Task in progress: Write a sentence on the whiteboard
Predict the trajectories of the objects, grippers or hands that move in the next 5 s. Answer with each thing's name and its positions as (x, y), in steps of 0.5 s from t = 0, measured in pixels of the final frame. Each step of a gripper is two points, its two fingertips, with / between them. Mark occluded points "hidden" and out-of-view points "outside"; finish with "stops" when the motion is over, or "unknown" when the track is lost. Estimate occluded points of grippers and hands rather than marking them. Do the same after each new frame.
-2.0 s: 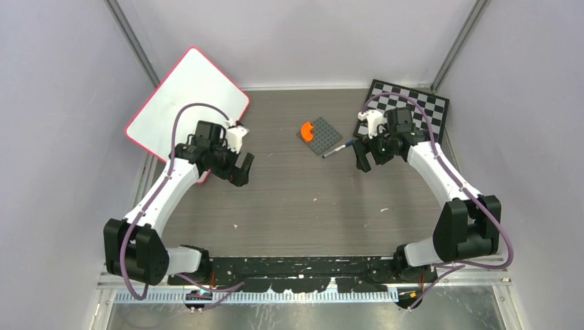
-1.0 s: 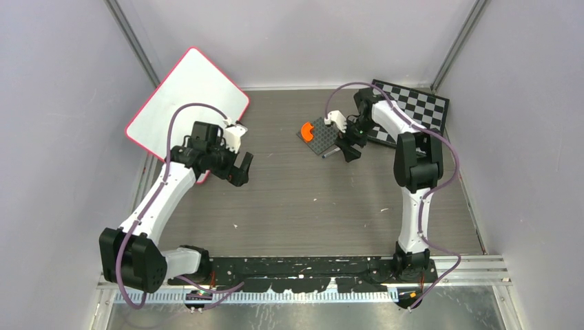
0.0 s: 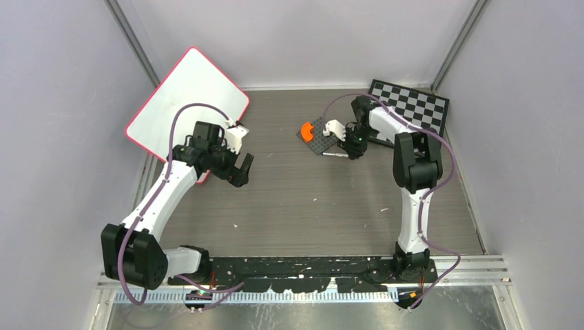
pink-framed whiteboard: (190, 115) (190, 115) (190, 115) (190, 115) (190, 115) (190, 115) (191, 114) (211, 126) (236, 149) (260, 165) (277, 173)
white marker pen: (340, 155) (378, 176) (401, 189) (407, 191) stops
blue marker cap: (353, 156) (391, 182) (414, 197) (420, 201) stops
robot's left gripper: (226, 168)/(247, 180) (227, 168)/(248, 181) (225, 159)/(244, 174) (222, 140)/(227, 161) (229, 156)/(222, 171) (230, 153)/(224, 164) (221, 158)/(220, 161) (235, 172)/(233, 174) (255, 201)/(252, 203) (272, 221)/(269, 223) (285, 228)/(282, 230)
robot's right gripper: (352, 159)/(352, 156) (382, 181)/(382, 180) (415, 202)/(418, 197) (404, 187)/(417, 177) (384, 169)/(399, 165) (376, 169)/(391, 167) (375, 168)/(389, 166) (375, 168)/(389, 166) (379, 164)/(395, 163) (386, 165)/(404, 164) (389, 170)/(408, 169)

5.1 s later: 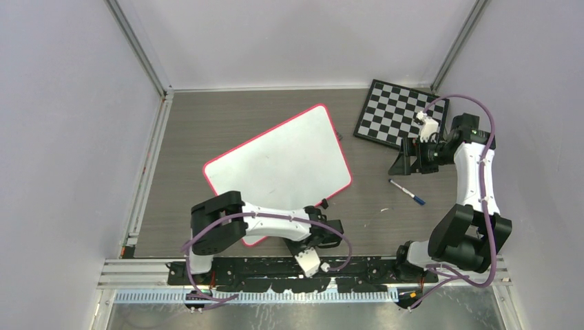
white marker pen: (407, 191) (407, 191) (407, 191) (407, 191) (405, 195) (394, 160) (375, 132) (356, 115) (343, 103) (338, 113) (329, 141)
blue marker cap: (420, 201) (420, 201) (420, 201) (420, 201) (415, 205) (398, 173) (372, 147) (347, 131) (331, 121) (325, 128) (313, 151)
robot's left gripper: (287, 229)/(282, 232) (308, 233)/(288, 247) (317, 216)/(308, 240) (306, 165)/(312, 190) (275, 128)/(293, 151) (271, 127)/(292, 146) (286, 121)/(306, 140) (320, 127)/(331, 136) (329, 129)/(332, 132) (333, 131)/(334, 132) (310, 161)/(310, 163)
robot's right gripper: (390, 172)/(408, 170) (394, 182)/(412, 177) (404, 190)/(417, 186) (397, 190)/(405, 184) (397, 188)/(399, 187) (388, 155)/(389, 154) (373, 105)/(373, 105) (353, 90)/(354, 91) (348, 94)/(348, 95) (343, 96)/(346, 98) (341, 136)/(348, 133)

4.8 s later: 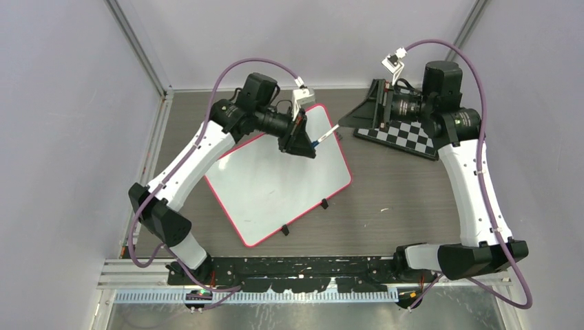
white marker pen: (329, 133) (328, 157) (331, 164) (333, 168) (334, 170) (334, 170) (340, 156) (344, 149) (324, 166) (309, 176) (309, 176)
blue marker cap: (314, 144) (310, 166) (313, 171) (315, 172) (317, 173) (317, 174) (305, 177) (263, 136) (193, 122) hidden hidden
robot's left gripper: (316, 153)/(316, 154) (310, 173)/(310, 175) (312, 178)/(312, 180) (315, 178)/(315, 180) (315, 183)/(315, 184) (315, 183)/(315, 184) (309, 183)/(309, 185) (276, 155)/(276, 156) (195, 133)/(197, 133) (189, 177)/(191, 176) (190, 188)/(192, 188)
robot's right gripper: (340, 122)/(347, 122) (336, 156)/(342, 152) (331, 163)/(335, 160) (330, 168)/(332, 166) (329, 171)/(331, 168) (330, 172)/(330, 171) (336, 163)/(337, 162) (348, 146)/(350, 146) (323, 166)/(324, 165) (306, 177)/(307, 175) (306, 178)/(307, 175)

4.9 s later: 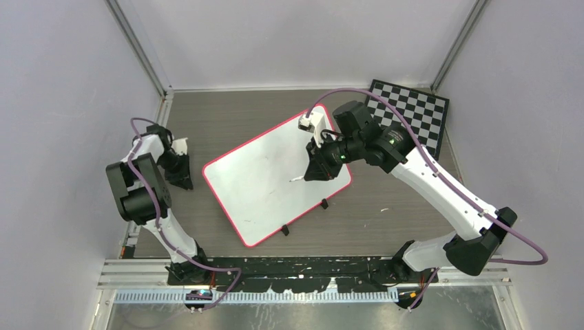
pink-framed whiteboard: (280, 174) (280, 174) (280, 174) (280, 174) (282, 174) (289, 174) (294, 175) (294, 178) stops
white marker pen: (308, 176) (311, 176) (309, 171) (308, 168) (313, 167) (317, 169) (311, 172) (290, 173) (269, 174) (254, 174) (244, 173)
robot's left gripper: (189, 188)/(191, 187) (191, 189)/(197, 188) (178, 153)/(195, 152) (223, 137)/(234, 139) (248, 155)/(250, 155) (261, 153)/(261, 153) (263, 159)/(264, 160) (239, 157)/(245, 160) (231, 163)/(235, 163) stops
robot's right gripper: (306, 177)/(307, 175) (308, 178)/(309, 176) (306, 173)/(308, 171) (305, 169)/(306, 167) (312, 168)/(314, 166) (315, 169)/(316, 167) (315, 176)/(316, 173) (292, 172)/(293, 170) (266, 172)/(267, 169) (250, 177)/(251, 175) (239, 176)/(241, 173)

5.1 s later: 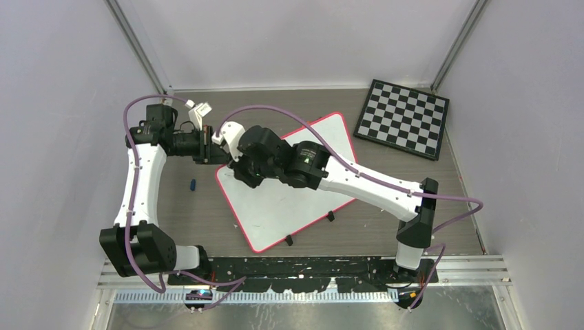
white marker pen: (242, 172) (240, 173) (241, 176) (250, 168) (249, 171) (242, 177) (244, 182) (247, 186) (249, 185) (253, 184) (255, 184)
robot's right gripper: (237, 176)/(239, 173) (235, 175)/(236, 173) (236, 177)/(238, 175) (247, 168)/(249, 165) (243, 177)/(245, 175) (238, 179)/(239, 176) (242, 186)/(244, 184) (245, 193)/(246, 190) (242, 188)/(244, 185) (246, 185)/(248, 182) (249, 184)/(250, 182)

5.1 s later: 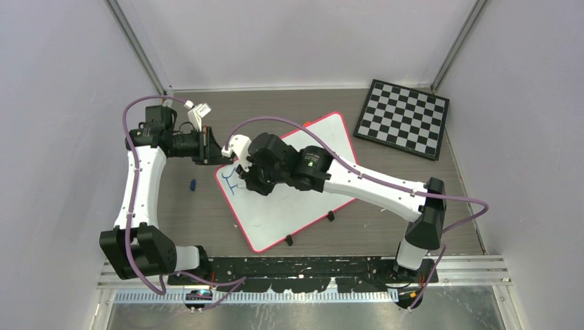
robot's right gripper: (249, 186)/(251, 183) (254, 176)/(255, 174) (253, 178)/(255, 176) (253, 176)/(255, 174) (251, 180)/(253, 177) (254, 184)/(255, 182) (256, 176)/(257, 174) stops

